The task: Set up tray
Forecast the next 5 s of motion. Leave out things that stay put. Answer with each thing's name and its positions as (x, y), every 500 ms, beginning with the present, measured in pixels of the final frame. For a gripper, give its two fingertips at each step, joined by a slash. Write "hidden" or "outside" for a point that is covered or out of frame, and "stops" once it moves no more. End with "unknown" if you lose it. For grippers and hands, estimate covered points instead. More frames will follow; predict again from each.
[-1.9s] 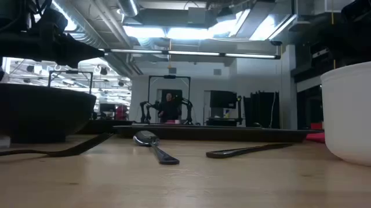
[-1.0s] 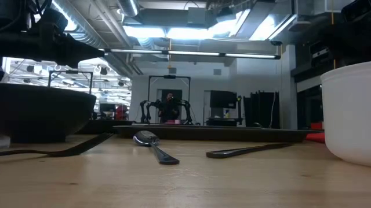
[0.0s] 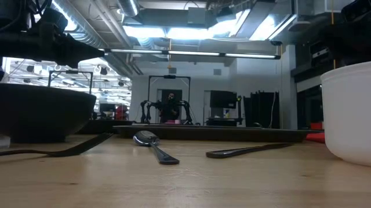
robot's left gripper: (105, 55)/(104, 55) (105, 55)/(104, 55) (105, 55)/(105, 55) (105, 55)/(104, 55) (105, 55)/(104, 55) (105, 55)/(104, 55) (105, 53)/(105, 53) (102, 43)/(102, 43) (101, 42)/(101, 42) (110, 30)/(110, 30) (130, 21)/(130, 21)
robot's right gripper: (327, 27)/(322, 29) (327, 27)/(322, 29) (327, 27)/(322, 29) (327, 27)/(322, 29) (327, 27)/(322, 29) (325, 26)/(321, 28) (317, 28)/(313, 31) (309, 24)/(308, 24) (285, 49)/(285, 49) (269, 41)/(269, 41) (249, 21)/(249, 21)

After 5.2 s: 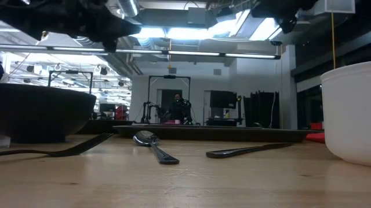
robot's left gripper: (142, 32)/(142, 32) (162, 26)/(162, 26) (181, 22)/(181, 21) (181, 21)/(181, 21) (181, 20)/(181, 20) (181, 20)/(181, 20) (181, 20)/(181, 20) (180, 19)/(180, 19) (175, 13)/(174, 13) (172, 10)/(172, 9) (172, 10)/(172, 9)
robot's right gripper: (255, 11)/(255, 11) (297, 3)/(297, 4) outside outside (367, 6)/(366, 7) (333, 14)/(323, 21) (350, 26)/(330, 38) (370, 65)/(347, 72) (357, 87)/(338, 89) (365, 107)/(345, 106) (351, 105)/(343, 105)

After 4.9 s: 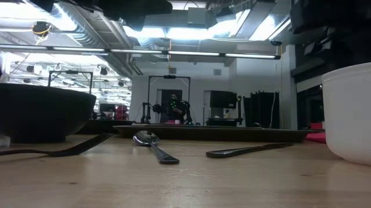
white mug: (362, 114) (343, 104) (289, 55) (259, 65) (248, 66) (245, 65) (241, 62) (237, 59) (236, 59) stops
robot's left gripper: (172, 10)/(172, 9) (173, 13)/(173, 12) (175, 23)/(175, 22) (188, 23)/(189, 22) (217, 45)/(223, 44) (227, 51)/(234, 51) (225, 52)/(233, 53) (220, 52)/(228, 55) (217, 50)/(225, 53) (219, 51)/(222, 52) (219, 51)/(221, 52)
robot's right gripper: (358, 104)/(344, 104) (329, 92)/(328, 93) (284, 55)/(284, 55) (264, 62)/(264, 62) (254, 63)/(255, 63) (254, 63)/(254, 63) (246, 58)/(246, 58) (246, 57)/(246, 58) stops

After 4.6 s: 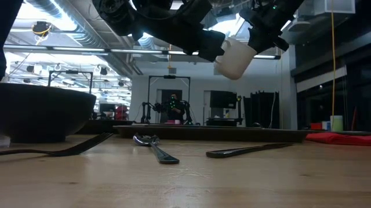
white mug: (235, 58) (234, 59) (232, 59) (232, 57) (231, 49) (223, 44) (192, 43) (165, 56) (167, 52) (173, 41) (179, 40)
robot's left gripper: (219, 51)/(222, 52) (219, 51)/(221, 52) (216, 51)/(219, 52) (216, 51)/(218, 52) (214, 40)/(216, 40) (207, 35)/(209, 34) (177, 34)/(178, 34) (165, 36)/(166, 35) (169, 32)/(170, 30) (171, 14)/(171, 13) (176, 26)/(177, 25)
robot's right gripper: (245, 57)/(245, 57) (243, 55)/(244, 56) (241, 53)/(245, 56) (250, 28)/(255, 35) (256, 25)/(260, 32) (260, 26)/(261, 35) (261, 37)/(261, 43) (252, 36)/(252, 41) stops

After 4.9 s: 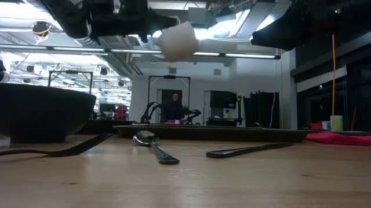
white mug: (179, 41) (183, 36) (187, 30) (188, 27) (188, 24) (188, 27) (195, 29) (206, 35) (212, 46) (213, 51) (214, 51)
robot's left gripper: (176, 23)/(176, 22) (180, 26)/(180, 25) (182, 10)/(182, 8) (182, 6)/(182, 5) (180, 1)/outside (181, 4)/(181, 3) (185, 15)/(185, 13) (192, 30)/(192, 28) (199, 45)/(199, 43) (192, 42)/(192, 40) (192, 42)/(192, 41)
robot's right gripper: (253, 33)/(251, 40) (247, 15)/(248, 24) (225, 6)/(227, 20) (207, 24)/(211, 37) (207, 23)/(209, 34) (207, 26)/(207, 27) (211, 26)/(211, 26) (223, 32)/(223, 32) (225, 43)/(225, 43) stops

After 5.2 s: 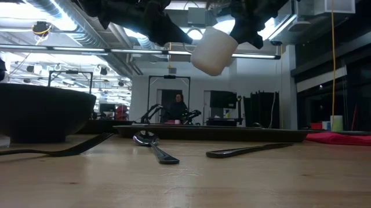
white mug: (214, 51) (213, 51) (208, 51) (197, 55) (187, 69) (183, 85) (177, 100) (165, 105) (164, 110) (164, 112) (164, 114)
robot's left gripper: (192, 42)/(192, 41) (192, 42)/(192, 42) (187, 41)/(188, 40) (175, 54)/(175, 53) (169, 65)/(169, 64) (170, 86)/(170, 85) (160, 98)/(160, 98) (150, 99)/(151, 98) (149, 107)/(149, 107) (151, 106)/(152, 106) (149, 110)/(150, 110)
robot's right gripper: (225, 43)/(225, 44) (222, 36)/(223, 39) (232, 8)/(232, 13) (229, 31)/(229, 35) (238, 58)/(238, 61) (239, 62)/(240, 64) (239, 63)/(240, 65) (239, 64)/(240, 66) (239, 62)/(240, 65) (238, 57)/(239, 59) (237, 51)/(238, 53)

